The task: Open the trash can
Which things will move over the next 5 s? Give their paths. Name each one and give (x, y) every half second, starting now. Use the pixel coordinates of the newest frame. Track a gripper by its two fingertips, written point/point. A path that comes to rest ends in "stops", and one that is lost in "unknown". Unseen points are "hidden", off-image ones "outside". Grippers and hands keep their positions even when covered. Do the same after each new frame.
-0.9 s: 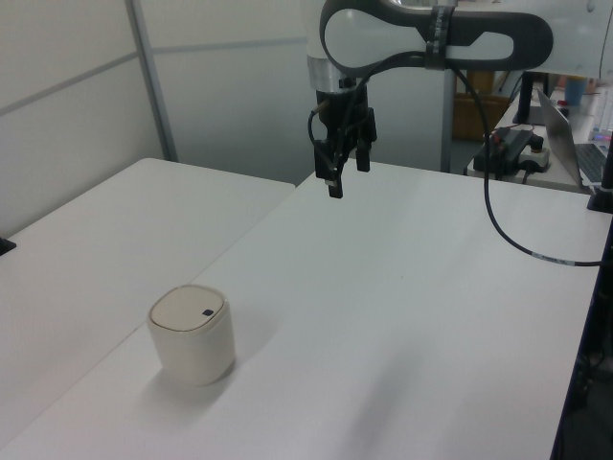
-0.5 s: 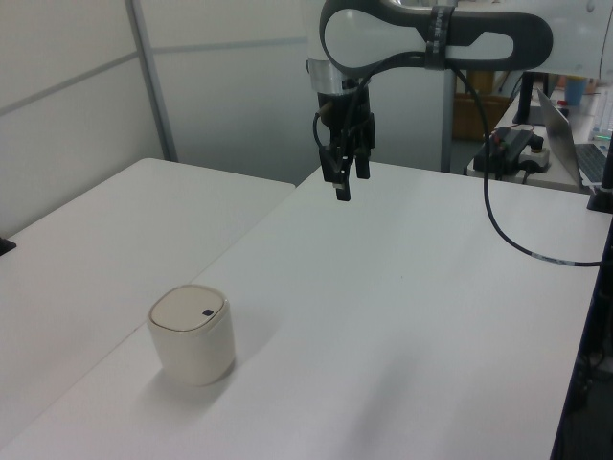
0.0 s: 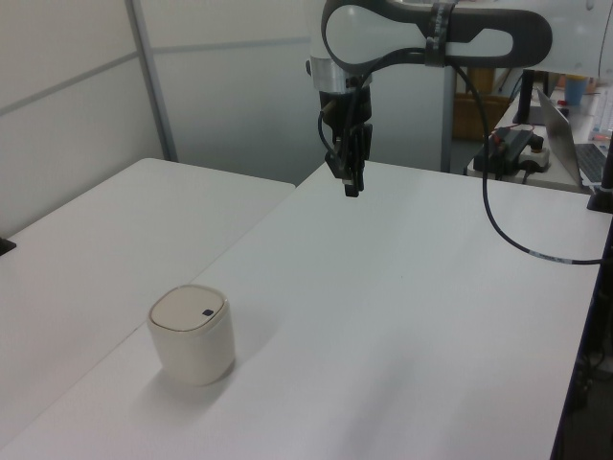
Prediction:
cream trash can lid: (187, 308) (187, 308) (187, 308) (187, 308) (187, 308) (187, 308) (187, 309) (175, 298) (162, 279) stops
gripper: (359, 190)/(352, 197) (354, 195)/(354, 195) (307, 221)/(307, 221) (253, 251)/(253, 252) (228, 278)/(227, 278) (211, 299)/(211, 299) (204, 309)/(203, 310) (198, 283)/(198, 284) (240, 211)/(240, 211) (317, 186)/(317, 187) (332, 197)/(330, 199)

